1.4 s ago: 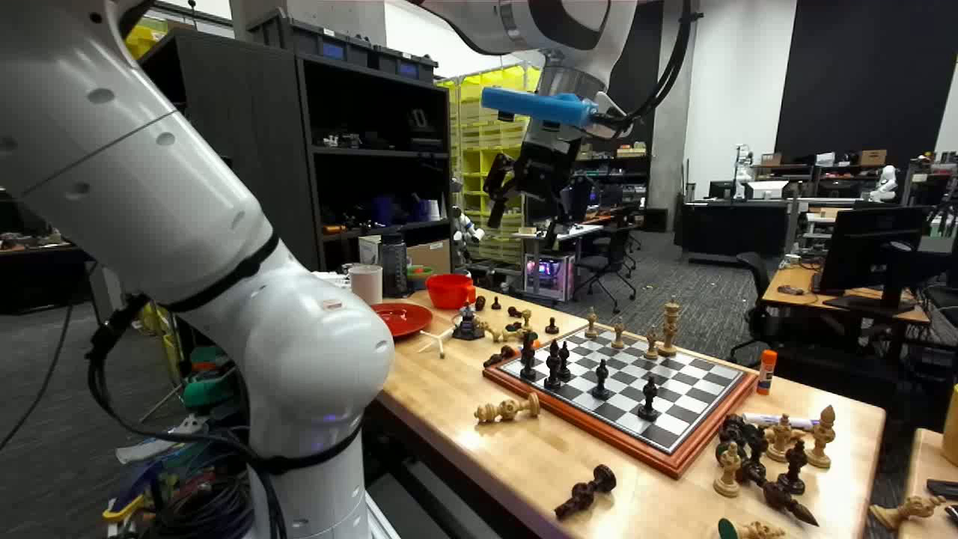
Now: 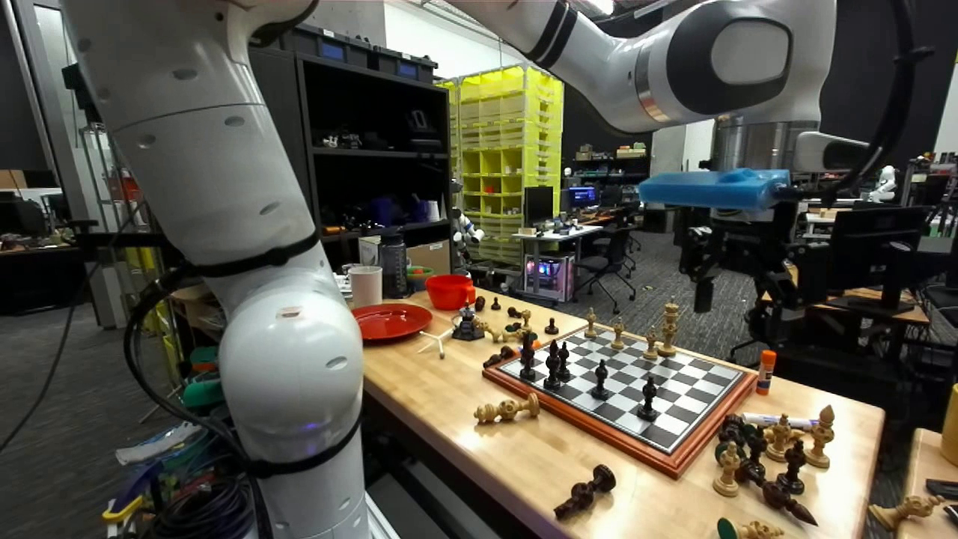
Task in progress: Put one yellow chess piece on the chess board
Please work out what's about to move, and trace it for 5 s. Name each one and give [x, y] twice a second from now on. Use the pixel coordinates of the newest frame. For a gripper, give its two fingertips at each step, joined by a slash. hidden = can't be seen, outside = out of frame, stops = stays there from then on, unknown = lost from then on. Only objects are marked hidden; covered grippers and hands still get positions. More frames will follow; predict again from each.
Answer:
yellow wooden chess pawn: [728, 470] [728, 470] [728, 470] [728, 470] [728, 470] [728, 470] [728, 470] [728, 464] [727, 446] [722, 420] [714, 392]
gripper: [775, 343]/[704, 317] [788, 363]/[716, 335] [781, 386]/[712, 355] [772, 418]/[707, 384] [770, 445]/[707, 408] [768, 469]/[706, 430] [754, 480]/[710, 451] [739, 474]/[723, 463] [735, 424]/[718, 416] [731, 405]/[715, 397] [723, 396]/[707, 389]

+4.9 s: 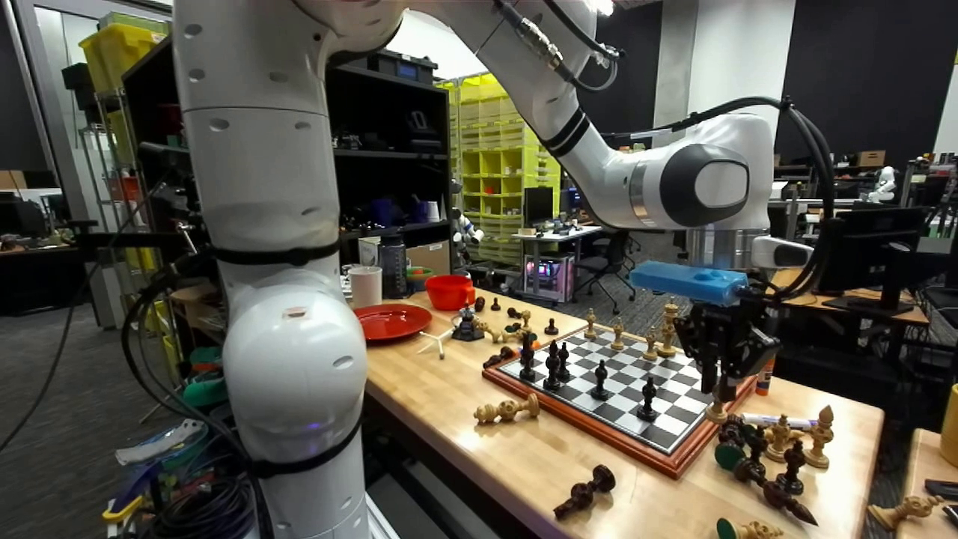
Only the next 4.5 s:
yellow wooden chess pawn: [718, 398] [696, 358] [705, 350] [711, 356] [706, 361] [699, 362] stops
gripper: [726, 402]/[711, 395] [695, 352]/[682, 348] [713, 346]/[701, 343] [719, 353]/[707, 351] [711, 356]/[700, 353] [704, 355]/[693, 352] [707, 356]/[688, 353] [726, 345]/[686, 337] [747, 312]/[693, 301] [727, 286]/[663, 275]

